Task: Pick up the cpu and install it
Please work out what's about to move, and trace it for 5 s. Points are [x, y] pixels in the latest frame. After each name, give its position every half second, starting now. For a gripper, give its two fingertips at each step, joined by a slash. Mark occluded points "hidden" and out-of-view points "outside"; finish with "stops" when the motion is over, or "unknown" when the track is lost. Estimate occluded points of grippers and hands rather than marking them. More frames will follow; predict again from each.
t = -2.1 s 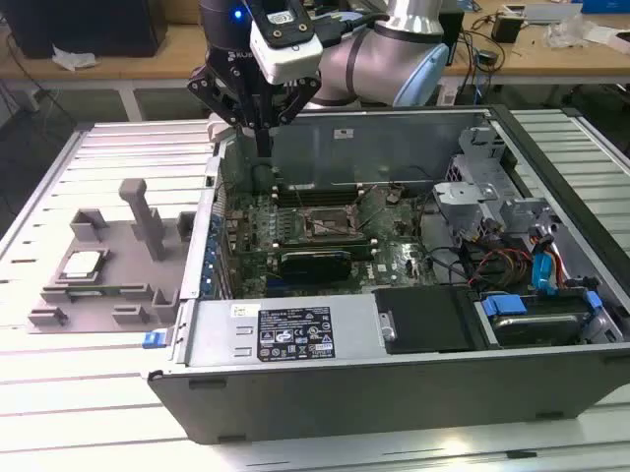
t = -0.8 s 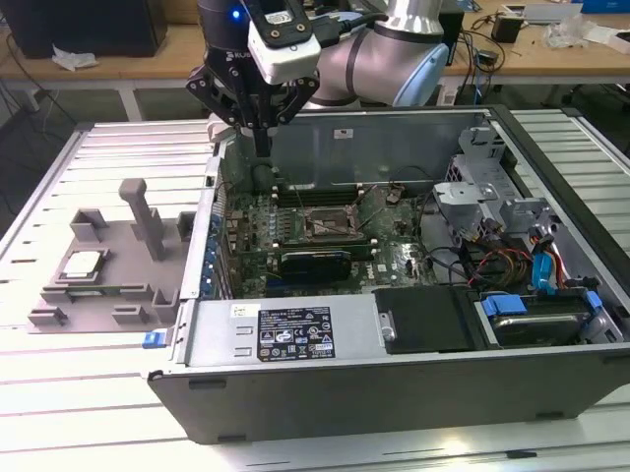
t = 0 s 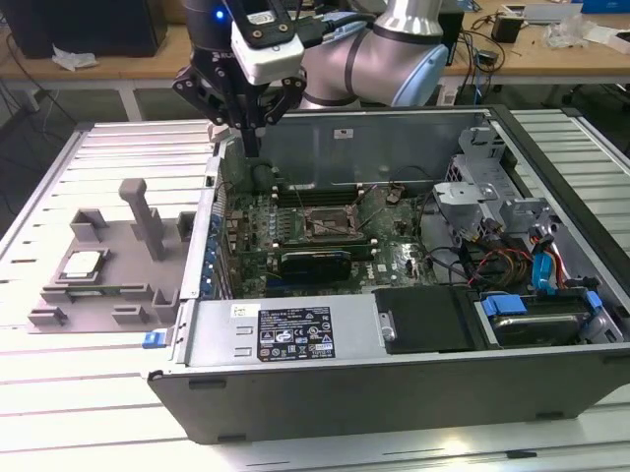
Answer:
gripper: [254, 153]/[254, 153] [244, 154]/[243, 154] [233, 154]/[233, 154] [216, 154]/[216, 154] [199, 154]/[199, 154] [172, 155]/[171, 155] [150, 155]/[150, 155] [119, 155]/[118, 155] [96, 155]/[95, 155] [84, 158]/[84, 158] [81, 163]/[80, 163]

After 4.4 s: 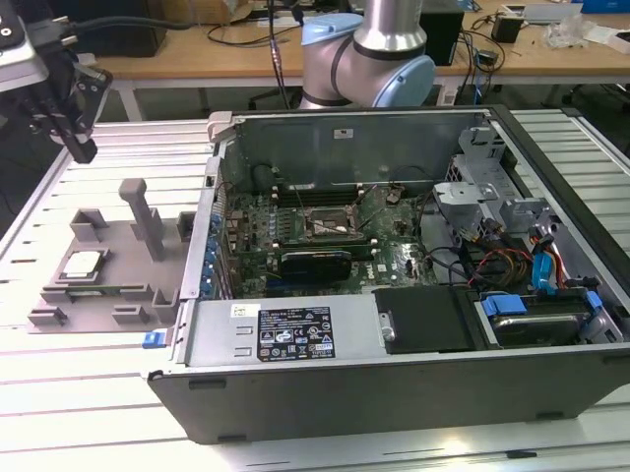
gripper: [86, 157]/[85, 157] [81, 162]/[80, 162] [82, 170]/[81, 170] [83, 177]/[83, 177] [80, 183]/[79, 183] [77, 189]/[77, 189] [74, 196]/[73, 196] [73, 196]/[73, 197] stops

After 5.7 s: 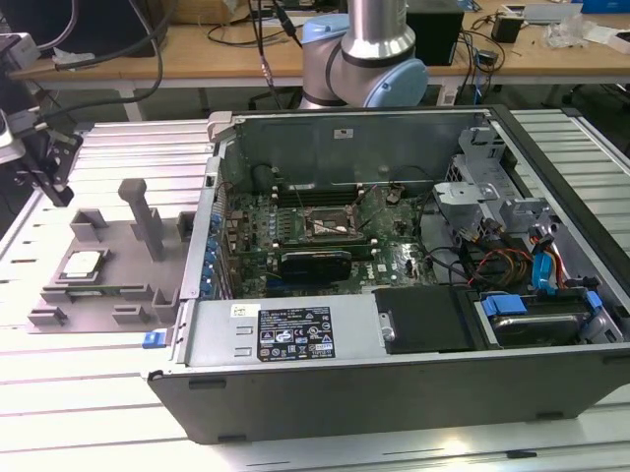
gripper: [64, 200]/[63, 200] [59, 201]/[59, 201] [53, 202]/[53, 202] [47, 206]/[47, 206] [46, 215]/[46, 215] [52, 226]/[52, 226] [60, 234]/[59, 234] [65, 240]/[65, 240] [70, 245]/[69, 245] [73, 250]/[72, 250] [75, 252]/[74, 252]

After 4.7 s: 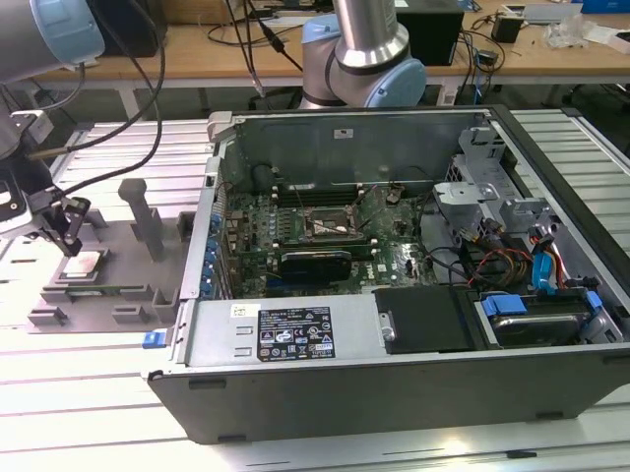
gripper: [73, 250]/[72, 250] [77, 255]/[76, 255] [77, 255]/[77, 255] [84, 255]/[71, 255] [93, 254]/[60, 254] [96, 255]/[58, 256] [98, 258]/[60, 259] [99, 259]/[61, 260] stops

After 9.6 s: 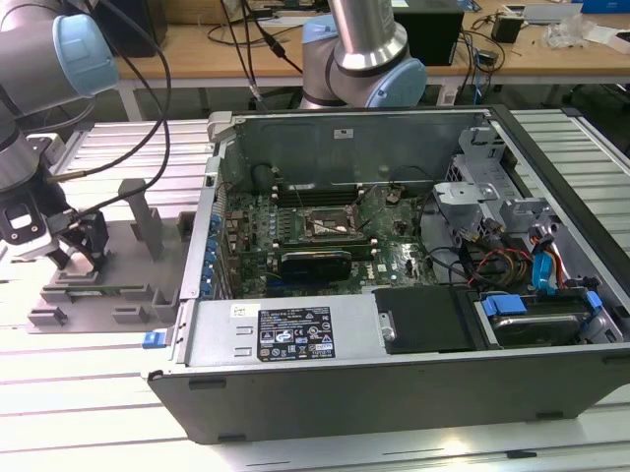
square silver CPU: [82, 264] [81, 263] [80, 262] [80, 261] [74, 253] [66, 243] [61, 236] [50, 221] [37, 203] [26, 187] [16, 173]
gripper: [97, 263]/[67, 263] [99, 263]/[64, 263] [97, 263]/[67, 264] [95, 261]/[66, 261] [90, 253]/[60, 254] [83, 241]/[52, 241] [77, 231]/[45, 232] [70, 220]/[37, 220] [59, 202]/[24, 203] [49, 185]/[13, 186] [40, 171]/[2, 171]

